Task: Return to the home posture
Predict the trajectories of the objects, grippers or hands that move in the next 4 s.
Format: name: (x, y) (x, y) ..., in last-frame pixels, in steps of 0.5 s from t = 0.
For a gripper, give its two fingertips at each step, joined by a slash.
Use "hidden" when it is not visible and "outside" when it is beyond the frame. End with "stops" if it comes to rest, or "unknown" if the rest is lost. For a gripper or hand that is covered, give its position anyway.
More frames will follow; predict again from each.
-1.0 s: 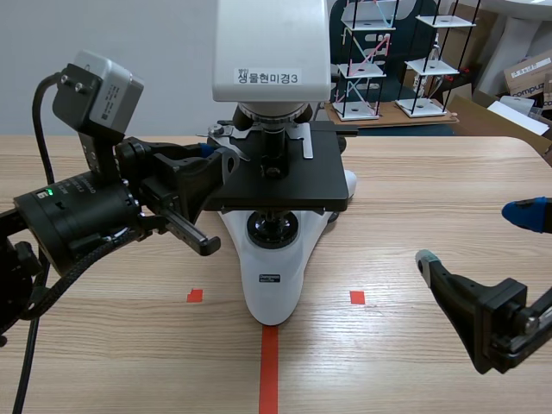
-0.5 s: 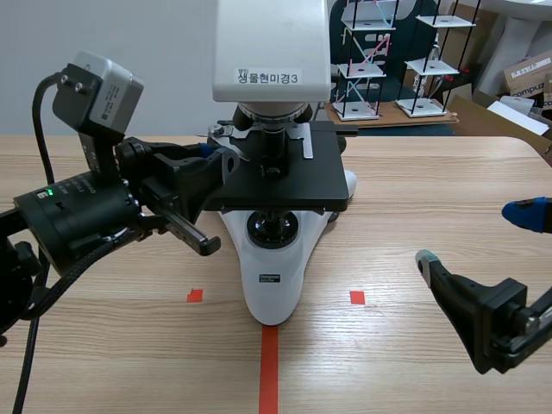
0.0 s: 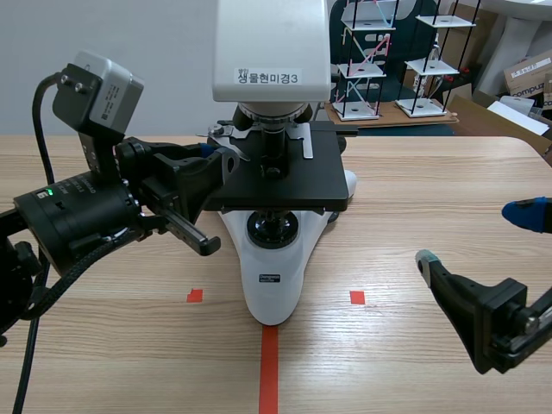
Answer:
robot's left gripper: (229, 160)/(229, 160) (229, 160)/(229, 160) (229, 160)/(229, 160) (150, 174)/(158, 180) (21, 233)/(83, 305) (18, 224)/(84, 292) (5, 218)/(81, 286) stops

